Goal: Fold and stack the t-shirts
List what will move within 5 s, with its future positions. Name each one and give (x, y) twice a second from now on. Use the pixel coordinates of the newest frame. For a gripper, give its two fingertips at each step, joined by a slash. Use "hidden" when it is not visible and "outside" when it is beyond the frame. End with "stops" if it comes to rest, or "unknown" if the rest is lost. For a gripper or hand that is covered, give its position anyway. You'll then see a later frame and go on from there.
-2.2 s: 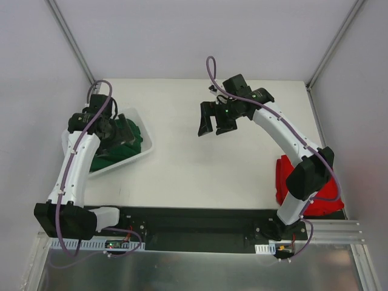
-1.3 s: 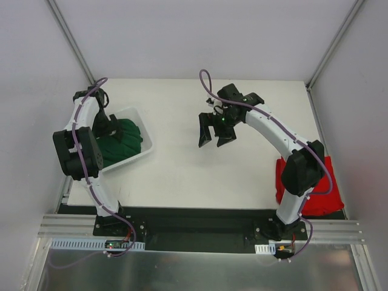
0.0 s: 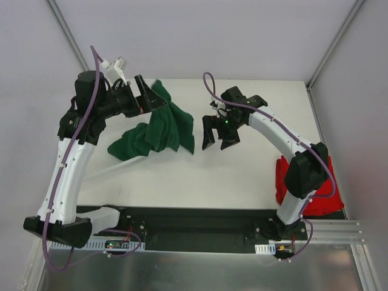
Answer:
green t-shirt: (157, 129) (164, 153) (164, 153) (164, 153) (159, 132) (160, 129) (166, 145) (166, 145) (174, 146) (191, 147) (195, 147)
white plastic basket: (107, 145) (107, 145) (107, 145) (104, 146) (100, 152) (99, 154) (98, 154) (99, 155) (100, 157) (96, 160) (91, 164)
robot's left gripper: (149, 105)/(165, 100) (141, 145)/(158, 133) (137, 145)/(154, 136) (136, 151)/(156, 143) (145, 119)/(146, 119) (148, 122)/(169, 121) (137, 127)/(160, 123) (112, 170)/(132, 159) (118, 174)/(137, 161) (127, 167)/(138, 161) (132, 160)/(134, 160)
robot's right gripper: (204, 149)/(221, 148) (202, 149)/(220, 150) (204, 153)/(221, 153) (203, 152)/(220, 153) (203, 153)/(220, 154) (202, 154)/(219, 155) (200, 154)/(217, 155) (171, 149)/(187, 143) (192, 168)/(192, 168) (220, 150)/(228, 147) (212, 161)/(231, 155)

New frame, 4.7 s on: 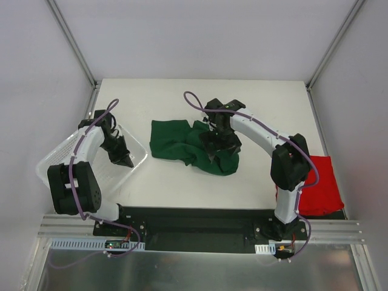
white plastic basket: (92, 162) (91, 164) (91, 163) (95, 149) (100, 135) (103, 137) (104, 138) (102, 136) (98, 122) (96, 111) (97, 98)
robot's left gripper: (132, 166)/(133, 165) (130, 145)/(151, 141) (116, 173)/(140, 171) (122, 170)/(134, 171) (126, 125)/(128, 125) (113, 135)/(136, 135) (109, 183)/(133, 172) (120, 198)/(140, 185) (123, 153)/(140, 140) (113, 145)/(132, 135) (111, 135)/(128, 125)
robot's right gripper: (212, 162)/(230, 155) (211, 162)/(230, 156) (207, 163)/(225, 158) (207, 167)/(226, 163) (206, 168)/(224, 165) (208, 173)/(226, 170) (206, 172)/(224, 169) (205, 173)/(223, 170) (208, 177)/(226, 173) stops

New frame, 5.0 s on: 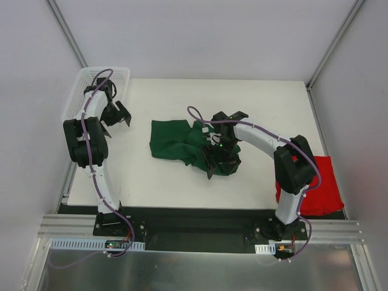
white plastic basket: (97, 98) (98, 97) (98, 97) (98, 97) (98, 97) (98, 97) (98, 97) (98, 97) (97, 97) (118, 91) (202, 84)
robot's left gripper: (111, 136)/(128, 126) (107, 133)/(126, 121) (110, 142)/(129, 133) (106, 127)/(125, 118) (120, 132)/(139, 122) (144, 154)/(163, 147) (113, 121)/(135, 114) (107, 112)/(127, 109) (122, 113)/(124, 113) (147, 97)/(149, 97) (208, 91)/(210, 91)
robot's right gripper: (209, 178)/(227, 175) (210, 177)/(227, 174) (209, 177)/(227, 174) (211, 177)/(228, 173) (216, 168)/(234, 162) (216, 142)/(234, 138) (214, 143)/(233, 141) (220, 154)/(239, 151) (219, 155)/(238, 152) (220, 161)/(239, 159) (227, 162)/(247, 162)

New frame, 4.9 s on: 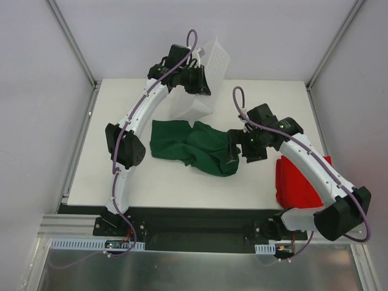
white plastic basket: (199, 82) (217, 93) (228, 99) (231, 99) (252, 99) (263, 100) (263, 100) (263, 99) (263, 99) (280, 101) (297, 102)
robot's left gripper: (208, 92)/(210, 92) (216, 92)/(230, 87) (191, 87)/(205, 81) (187, 118)/(202, 111) (230, 113)/(243, 105) (198, 115)/(208, 104) (175, 129)/(183, 119) (172, 140)/(180, 130) (171, 145)/(179, 135) (170, 148)/(178, 137) (170, 148)/(178, 137)
robot's right gripper: (227, 161)/(247, 161) (228, 166)/(247, 166) (225, 168)/(244, 168) (226, 168)/(245, 168) (225, 170)/(244, 170) (225, 171)/(245, 171) (240, 139)/(261, 136) (241, 123)/(260, 120) (233, 115)/(244, 113) (246, 111)/(248, 111) (269, 112)/(271, 112)

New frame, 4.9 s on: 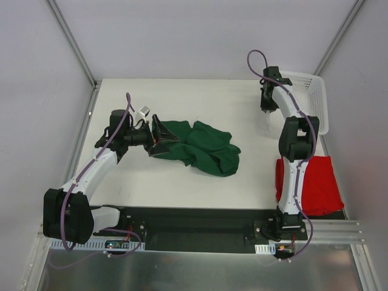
white plastic basket: (297, 102) (297, 101) (297, 100) (294, 100) (293, 99) (293, 99) (294, 99) (306, 101) stops
robot's right gripper: (267, 112)/(269, 112) (273, 105)/(275, 106) (262, 97)/(276, 104) (245, 96)/(260, 104) (225, 122)/(240, 129) (224, 113)/(239, 120) (233, 133)/(249, 140) (246, 128)/(262, 136) (240, 121)/(256, 129) (249, 125)/(267, 132) (280, 137)/(299, 148)

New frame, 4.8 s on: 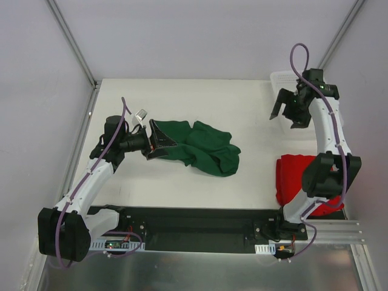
white plastic basket: (306, 104) (306, 103) (306, 102) (307, 101) (300, 98) (301, 97) (301, 97) (306, 100) stops
robot's left gripper: (168, 151)/(177, 142) (169, 152)/(177, 142) (169, 152)/(177, 142) (169, 152)/(177, 142) (162, 134)/(174, 125) (156, 143)/(172, 134) (155, 151)/(171, 143) (154, 155)/(170, 147) (153, 155)/(169, 148) (153, 156)/(169, 149) (153, 162)/(168, 154)
robot's right gripper: (271, 119)/(291, 127) (287, 139)/(304, 152) (280, 137)/(296, 149) (278, 128)/(293, 141) (226, 102)/(241, 107) (235, 145)/(253, 148) (235, 118)/(251, 124) (245, 126)/(261, 134) (248, 120)/(264, 129) (226, 143)/(244, 144) (243, 137)/(262, 140)

